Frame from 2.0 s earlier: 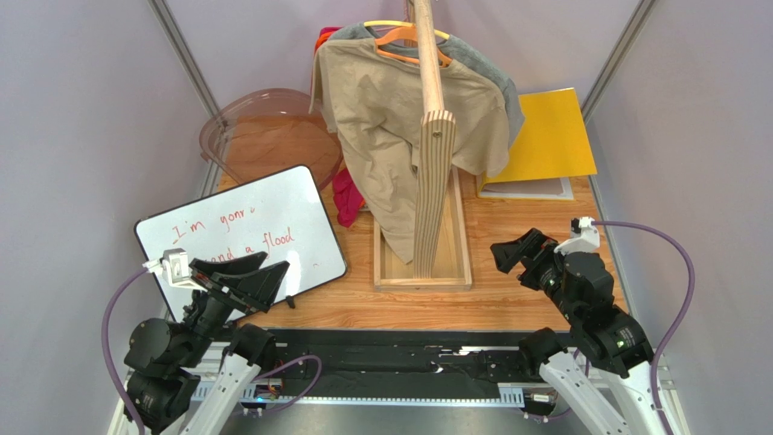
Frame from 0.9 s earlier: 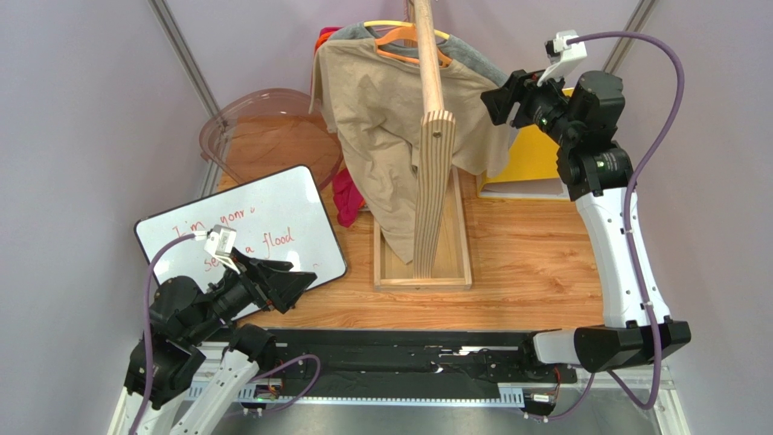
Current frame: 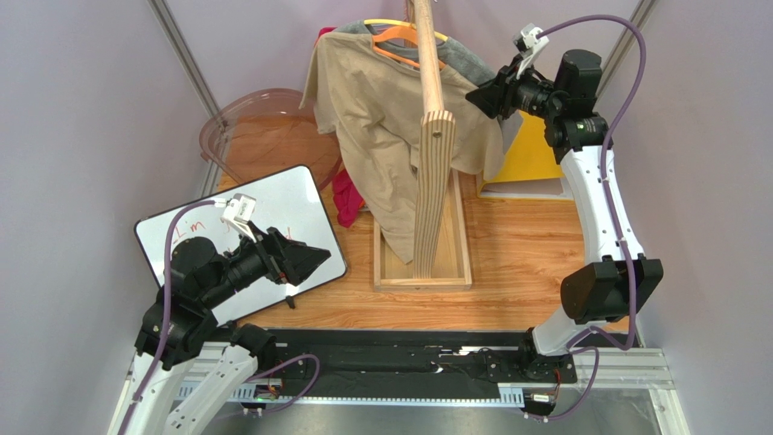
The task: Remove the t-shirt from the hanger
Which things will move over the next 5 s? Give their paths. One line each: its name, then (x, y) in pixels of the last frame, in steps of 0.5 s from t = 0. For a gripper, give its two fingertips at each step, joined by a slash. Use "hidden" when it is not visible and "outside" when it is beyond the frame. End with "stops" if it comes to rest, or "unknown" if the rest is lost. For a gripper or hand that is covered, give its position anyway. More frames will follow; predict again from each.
tan t-shirt: (394, 124) (393, 124) (385, 121) (374, 122) (387, 160) (397, 189) (397, 192) (397, 196) (394, 202) (388, 202) (386, 203)
orange hanger: (406, 52) (404, 51) (397, 47) (376, 51) (383, 103) (382, 143) (381, 149) (380, 153) (377, 159) stops
robot's left gripper: (307, 243)/(329, 249) (309, 239)/(330, 244) (306, 240)/(327, 247) (304, 237)/(325, 245) (317, 182)/(338, 188) (361, 115)/(380, 119) (366, 117)/(380, 122) (388, 119)/(391, 121) (392, 125)/(392, 125) (383, 123)/(383, 123) (383, 128)/(383, 128)
robot's right gripper: (468, 95)/(474, 89) (450, 104)/(451, 104) (450, 97)/(451, 96) (432, 103)/(432, 102) (436, 152)/(436, 152) (433, 190)/(434, 190) (433, 194)/(433, 194) (433, 197)/(434, 197) (437, 192)/(442, 185) (455, 180)/(481, 173) (463, 198)/(489, 192)

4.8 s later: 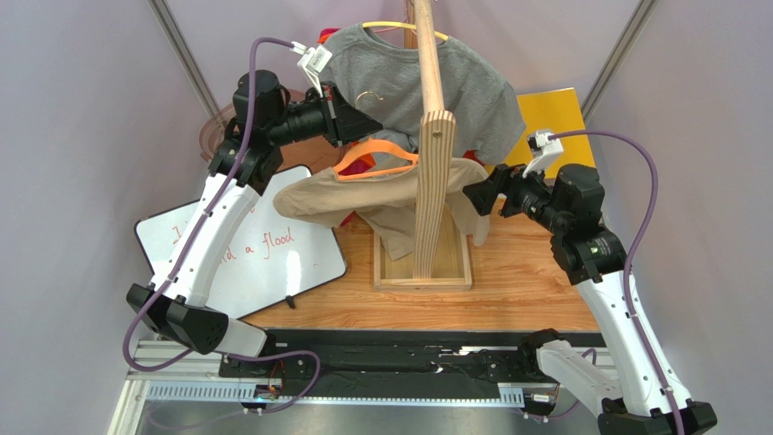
tan t-shirt: (386, 203) (386, 204) (400, 205) (425, 211) (422, 208) (424, 213) (427, 218) (427, 223) stops
orange hanger: (378, 163) (378, 166) (383, 170) (392, 177) (402, 169) (412, 174) (416, 181) stops
robot's left gripper: (383, 125)/(383, 125) (383, 128)/(383, 128) (384, 133)/(384, 133) (386, 145)/(386, 145) (396, 134)/(396, 134) (416, 142)/(416, 142) (422, 152)/(422, 152) (425, 155)/(425, 155) (379, 155)/(390, 164) (374, 176)/(381, 180) (373, 175)/(381, 178)
robot's right gripper: (464, 188)/(491, 182) (469, 202)/(484, 199) (501, 193)/(501, 193) (546, 215)/(546, 215) (498, 194)/(527, 201) (458, 149)/(486, 134) (431, 170)/(437, 159) (414, 178)/(415, 176) stops

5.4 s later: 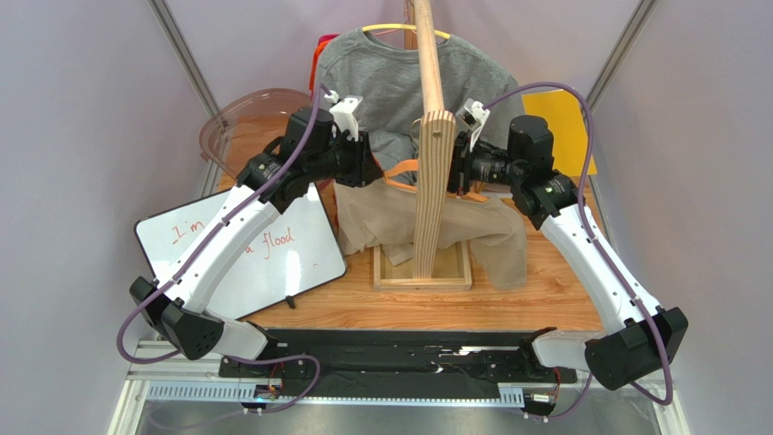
orange hanger: (419, 180) (418, 179) (417, 182) (417, 182) (416, 178) (416, 176) (417, 175) (418, 173) (419, 172) (418, 172) (403, 158)
robot's left gripper: (376, 172)/(382, 173) (375, 167)/(382, 168) (385, 168)/(385, 168) (390, 166)/(390, 166) (354, 197)/(375, 196) (366, 183)/(382, 177) (362, 182)/(377, 175) (376, 171)/(376, 171) (365, 186)/(365, 186) (403, 189)/(411, 188) (396, 173)/(405, 168)
robot's right gripper: (420, 175)/(420, 175) (419, 174)/(419, 174) (419, 175)/(419, 175) (416, 178)/(416, 178) (419, 172)/(419, 172) (417, 171)/(417, 171) (420, 169)/(420, 169) (420, 167)/(420, 167) (424, 164)/(424, 164) (424, 165)/(424, 165) (404, 151)/(404, 151)

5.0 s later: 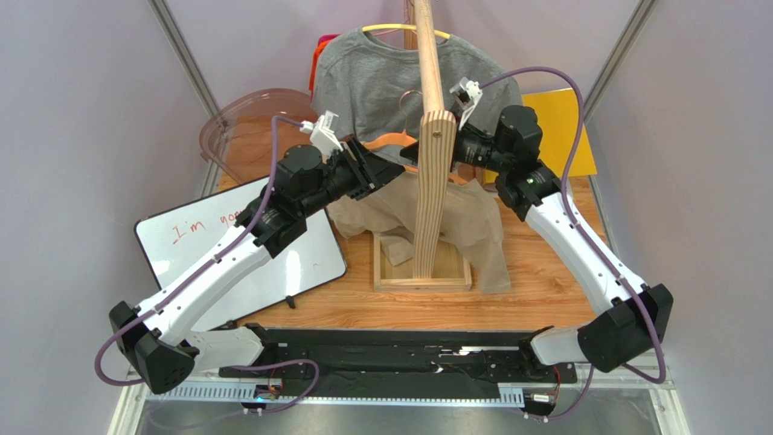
tan t-shirt: (424, 213) (418, 209) (414, 212) (414, 214) (411, 214) (401, 212) (412, 212) (409, 211) (414, 211) (418, 215) (422, 219)
orange hanger: (402, 157) (394, 153) (393, 163) (395, 174) (403, 174) (415, 168) (426, 170) (431, 172) (435, 173) (439, 177) (444, 180)
robot's left gripper: (394, 173)/(403, 168) (366, 163)/(374, 158) (355, 124)/(372, 135) (383, 165)/(387, 172) (381, 166)/(381, 166) (409, 168)/(409, 168) (419, 173)/(419, 173) (421, 174)/(421, 174) (425, 178)/(425, 178) (434, 170)/(434, 170) (437, 182)/(437, 182)
robot's right gripper: (402, 150)/(402, 150) (393, 145)/(393, 145) (395, 159)/(395, 159) (395, 167)/(395, 167) (428, 149)/(458, 144) (470, 147)/(488, 154) (481, 157)/(490, 163) (480, 158)/(486, 164) (487, 162)/(487, 162) (466, 160)/(466, 160) (480, 168)/(489, 173)

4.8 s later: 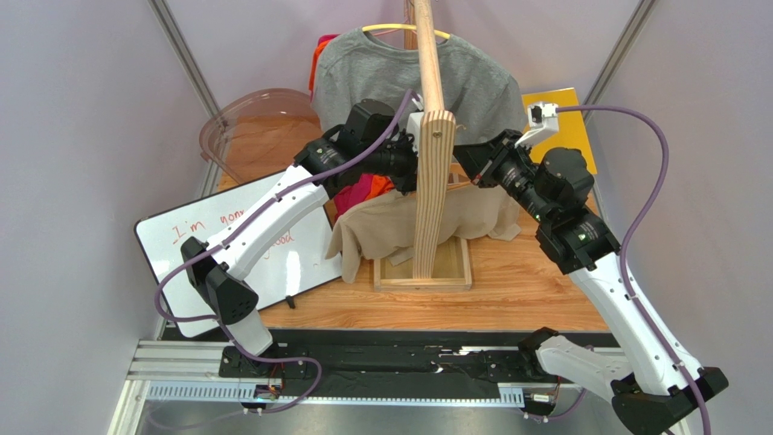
robot's right gripper: (456, 148)/(456, 148) (479, 170)/(492, 180) (483, 175)/(492, 185) (483, 174)/(491, 186) (482, 177)/(488, 188) (485, 179)/(485, 179) (482, 180)/(482, 180) (438, 163)/(438, 163) (436, 166)/(439, 166) (465, 167)/(494, 167) (440, 159)/(456, 157)

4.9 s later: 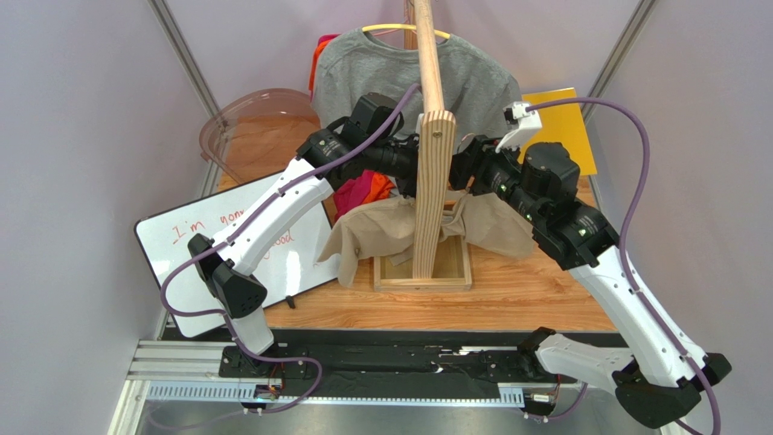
tan t-shirt: (423, 230) (400, 225) (414, 215) (418, 211) (415, 207) (400, 202) (401, 207) (424, 221) (425, 232) (422, 235) (417, 237)
orange hanger: (452, 192) (417, 192) (418, 178) (418, 174) (418, 171) (429, 166) (443, 156) (419, 164) (412, 169) (405, 187) (407, 208)
robot's left gripper: (445, 196)/(445, 196) (435, 182)/(439, 187) (338, 152)/(366, 171) (300, 182)/(332, 193) (326, 181)/(326, 181) (268, 163)/(268, 163) (276, 161)/(276, 161) (366, 172)/(366, 172) (326, 181)/(350, 191) (351, 134)/(372, 152) (384, 172)/(403, 189)
robot's right gripper: (441, 160)/(459, 158) (448, 157)/(449, 157) (443, 141)/(443, 141) (447, 135)/(447, 135) (449, 135)/(449, 135) (471, 143)/(471, 143) (508, 144)/(508, 144) (473, 129)/(473, 129) (465, 127)/(465, 127) (447, 136)/(447, 135) (437, 146)/(437, 146)

